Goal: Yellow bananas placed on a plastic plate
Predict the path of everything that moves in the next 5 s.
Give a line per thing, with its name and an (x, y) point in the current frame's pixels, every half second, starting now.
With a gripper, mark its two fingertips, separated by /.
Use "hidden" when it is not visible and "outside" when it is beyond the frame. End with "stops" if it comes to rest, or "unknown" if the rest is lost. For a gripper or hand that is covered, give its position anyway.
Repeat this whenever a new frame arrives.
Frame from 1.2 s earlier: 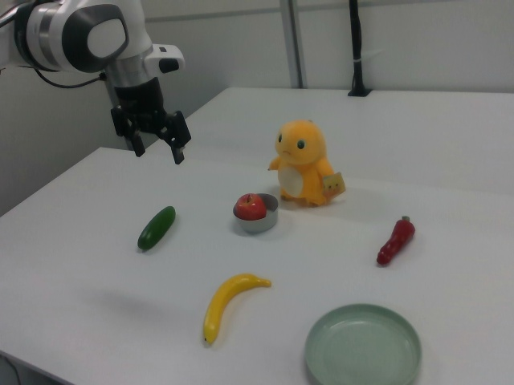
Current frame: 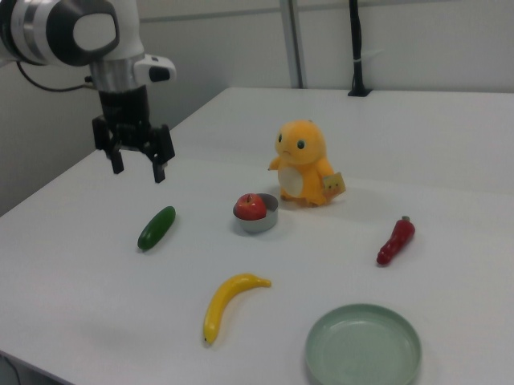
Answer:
yellow banana: (226, 300) (226, 300) (226, 300) (226, 300) (226, 300) (227, 298) (226, 281) (229, 262) (269, 279) (310, 296) (349, 312)
black robot gripper: (118, 172)/(160, 181) (138, 229)/(179, 236) (157, 279)/(199, 284) (178, 292)/(217, 295) (199, 304)/(236, 307) (211, 303)/(232, 307) (213, 286)/(229, 290) (217, 266)/(231, 270) (255, 285)/(271, 288) (293, 303)/(310, 306) (330, 320)/(348, 323)

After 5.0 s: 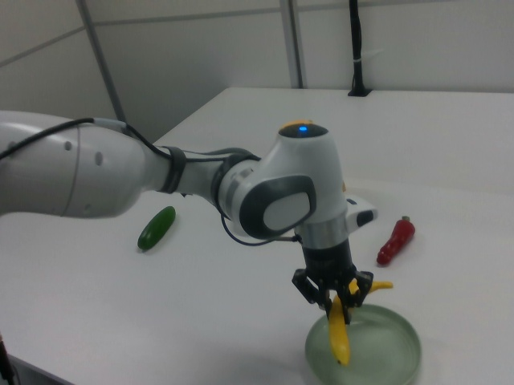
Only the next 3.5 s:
yellow banana: (349, 312) (352, 323) (356, 333) stops
black robot gripper: (330, 320)/(348, 323) (327, 316)/(360, 319) (324, 312)/(373, 315) (292, 227)/(339, 237) (241, 167)/(284, 181) (184, 152)/(224, 165) (138, 140)/(176, 151) (154, 147)/(196, 154)

